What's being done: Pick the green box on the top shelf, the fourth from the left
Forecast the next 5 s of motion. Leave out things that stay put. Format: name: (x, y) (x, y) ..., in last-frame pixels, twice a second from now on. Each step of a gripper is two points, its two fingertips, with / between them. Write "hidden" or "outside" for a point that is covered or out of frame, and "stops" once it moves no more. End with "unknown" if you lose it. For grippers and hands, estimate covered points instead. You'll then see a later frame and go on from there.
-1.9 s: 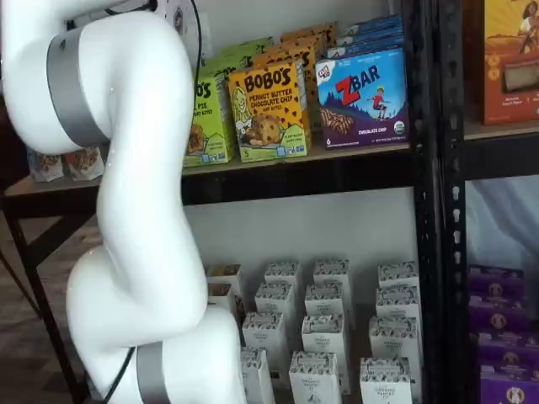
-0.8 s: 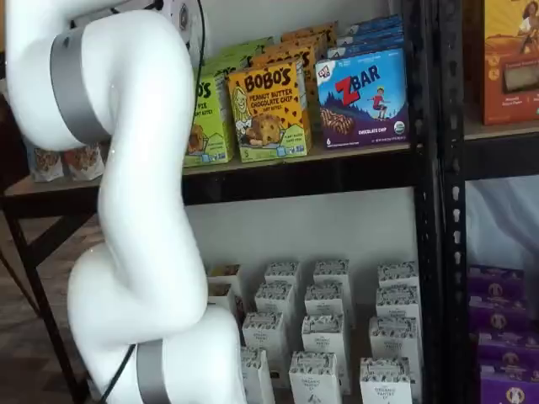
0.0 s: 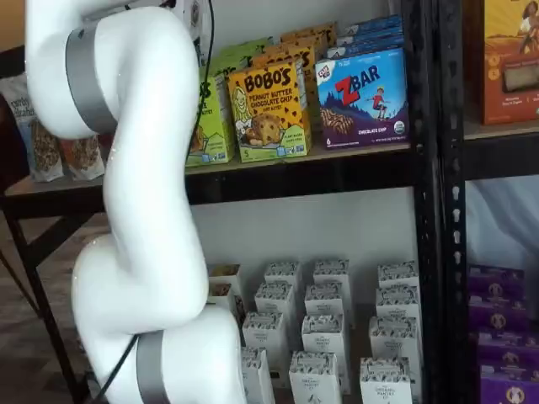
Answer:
gripper: (176, 92)/(187, 86) (181, 92)/(192, 87) (186, 96)/(197, 91) (189, 101)/(199, 96) (191, 105)/(201, 100) (192, 109)/(202, 104) stops

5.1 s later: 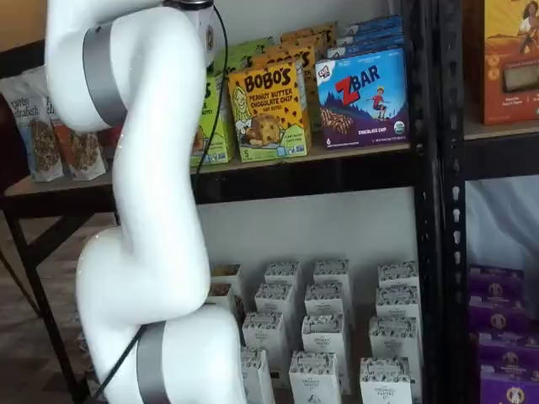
green Bobo's apple pie box: (199, 121) (199, 120) (199, 120) (199, 120) (199, 120) (199, 118) (198, 116) (198, 114) (196, 113) (195, 111) (193, 109)
gripper: (194, 111)/(200, 107) (195, 110)/(199, 107) (195, 110)/(199, 107) (195, 110)/(199, 107) (195, 110)/(199, 107) (193, 108)/(197, 105) (192, 106)/(196, 103) (191, 104)/(195, 101) (189, 102)/(194, 99) (187, 100)/(192, 96) (186, 98)/(191, 95)

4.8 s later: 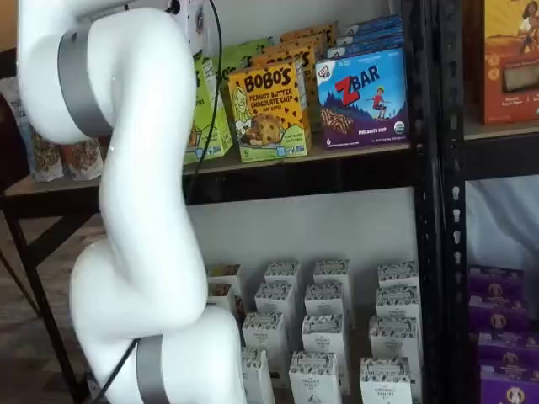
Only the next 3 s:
green Bobo's apple pie box: (194, 110) (193, 107) (194, 106) (197, 108) (202, 114) (206, 121) (211, 128)
gripper: (186, 99)/(191, 96) (185, 96)/(190, 92) (186, 94)/(191, 90) (191, 95)/(196, 92) (198, 101)/(203, 97) (204, 108)/(210, 103) (211, 115)/(216, 110)

